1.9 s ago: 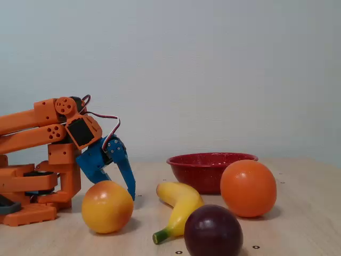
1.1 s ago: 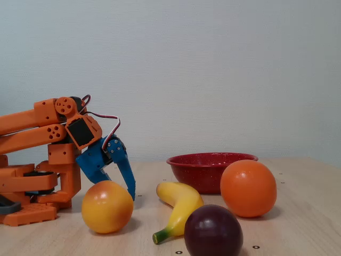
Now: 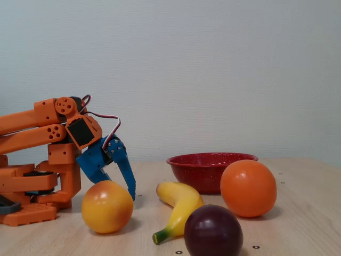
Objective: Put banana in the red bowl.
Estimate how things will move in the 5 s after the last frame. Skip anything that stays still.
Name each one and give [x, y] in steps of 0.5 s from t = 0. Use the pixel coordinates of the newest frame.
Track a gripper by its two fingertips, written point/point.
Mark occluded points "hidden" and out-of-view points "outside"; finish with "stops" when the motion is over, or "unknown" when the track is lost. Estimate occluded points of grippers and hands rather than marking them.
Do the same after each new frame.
gripper: [127, 208]/[127, 208] [124, 197]/[124, 197] [129, 180]/[130, 180] [145, 167]/[147, 166] [157, 171]/[173, 169] [153, 180]/[192, 181] [156, 189]/[200, 192] [162, 193]/[208, 200] [159, 211]/[205, 220] [166, 213]/[212, 221] [170, 214]/[203, 219]

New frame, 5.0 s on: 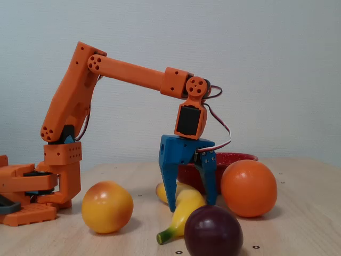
yellow banana: [183, 208] [184, 208] [184, 209] [184, 209] [182, 189] [179, 165] [176, 140] [152, 126] [161, 113] [182, 109] [196, 121]
gripper: [170, 214]/[203, 219] [172, 215]/[196, 218] [172, 215]/[196, 218] [173, 216]/[197, 219] [165, 210]/[189, 214] [170, 191]/[195, 193] [172, 155]/[197, 153] [147, 136]/[171, 131] [168, 124]/[187, 115] [183, 117]/[198, 107] [198, 136]/[212, 129]

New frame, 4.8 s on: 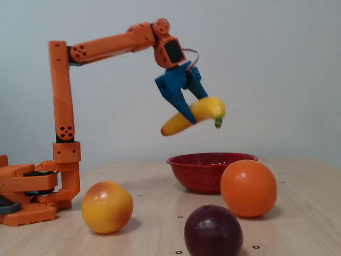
yellow banana: [196, 114] [198, 130] [200, 147] [210, 151] [215, 154] [208, 156] stops
gripper: [196, 123]/[209, 115] [199, 145]/[213, 138] [199, 156]/[213, 151] [204, 169]/[217, 163] [207, 170]/[230, 161] [212, 165]/[230, 156] [215, 140]/[215, 140] [213, 119]/[213, 119] [179, 135]/[179, 135] [148, 170]/[148, 170] [136, 202]/[136, 202]

